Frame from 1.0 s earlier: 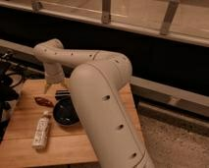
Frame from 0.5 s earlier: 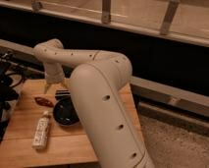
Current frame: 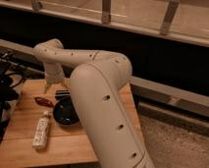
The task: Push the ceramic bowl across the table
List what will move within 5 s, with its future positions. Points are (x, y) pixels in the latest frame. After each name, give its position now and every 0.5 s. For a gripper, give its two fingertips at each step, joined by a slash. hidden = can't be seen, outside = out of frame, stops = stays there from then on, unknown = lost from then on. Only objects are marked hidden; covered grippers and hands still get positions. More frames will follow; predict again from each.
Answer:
robot's right gripper: (46, 94)/(69, 92) (46, 94)/(69, 92) (46, 95)/(69, 92) (45, 96)/(68, 93) (43, 97)/(66, 93) (43, 97)/(64, 93) (59, 93)/(66, 92) (78, 95)/(81, 95) (75, 95)/(78, 95) (78, 97)/(81, 97) (76, 97)/(79, 97)

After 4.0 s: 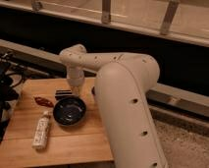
robot's right gripper: (75, 95)/(78, 95) (78, 97)/(81, 97) (76, 97)/(79, 97) (73, 98)/(76, 98) (73, 99)/(75, 99) (74, 100)/(77, 100) (73, 101)/(75, 101) (76, 96)/(79, 97) (83, 94)/(85, 94) (85, 100)/(87, 100) (80, 101)/(83, 101)

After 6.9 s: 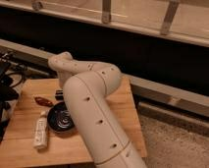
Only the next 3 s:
robot's right gripper: (71, 100)/(74, 100) (84, 101)/(87, 101) (92, 106)/(95, 107) (89, 115)/(92, 116) (87, 119)/(90, 120) (83, 118)/(86, 118) (78, 117)/(80, 118)

